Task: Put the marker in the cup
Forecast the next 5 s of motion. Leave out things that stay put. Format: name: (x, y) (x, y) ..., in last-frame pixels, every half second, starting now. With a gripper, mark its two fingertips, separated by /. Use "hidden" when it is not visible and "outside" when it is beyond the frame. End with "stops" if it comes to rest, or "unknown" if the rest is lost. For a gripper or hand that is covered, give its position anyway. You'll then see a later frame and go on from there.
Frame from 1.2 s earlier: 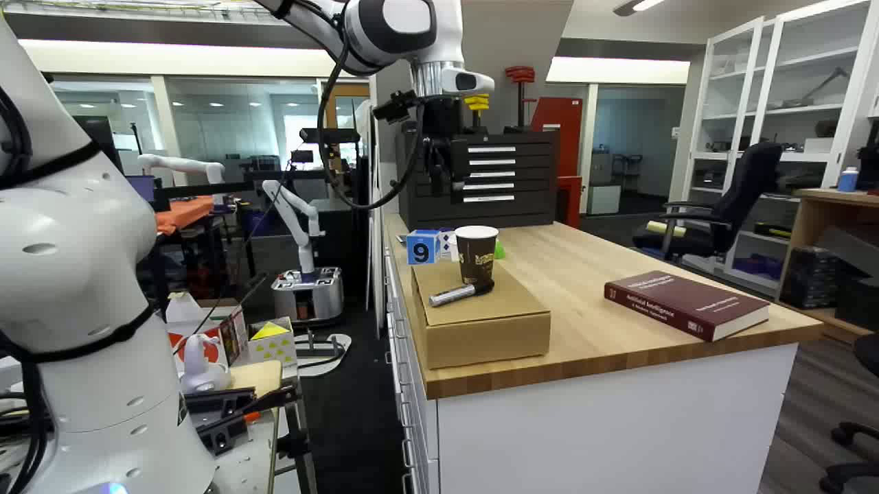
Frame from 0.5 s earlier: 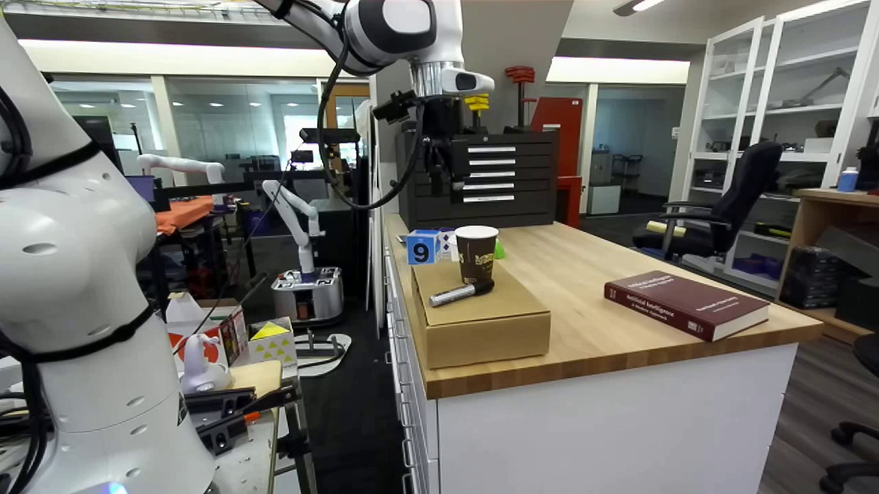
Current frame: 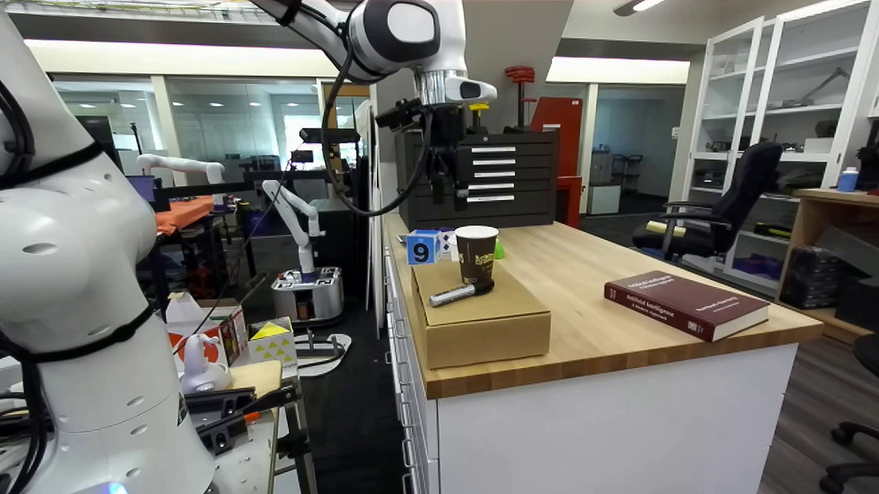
grey marker with black cap: (461, 292) (461, 292) (461, 292) (461, 292) (461, 292) (461, 292) (461, 291) (465, 284) (472, 259) (479, 221) (481, 191)
gripper: (462, 211)/(441, 205) (472, 230)/(446, 223) (464, 254)/(436, 245) (462, 271)/(433, 260) (464, 287)/(436, 275) (467, 307)/(440, 293) (462, 300)/(450, 293) (462, 290)/(456, 287) (474, 268)/(467, 266) (482, 224)/(473, 225) (488, 184)/(477, 188)

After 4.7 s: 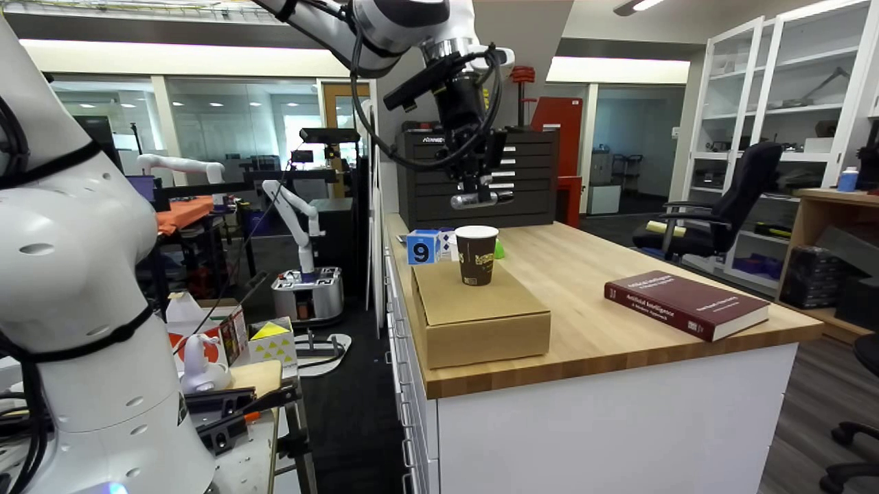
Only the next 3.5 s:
grey marker with black cap: (482, 199) (479, 184) (479, 177) (478, 186) (477, 205) (476, 216) (475, 231) (475, 244)
gripper: (486, 201)/(475, 204) (488, 182)/(476, 185) (488, 177)/(475, 181) (486, 184)/(474, 187) (485, 206)/(473, 208) (484, 215)/(472, 216) (482, 215)/(469, 217) (496, 203)/(461, 208)

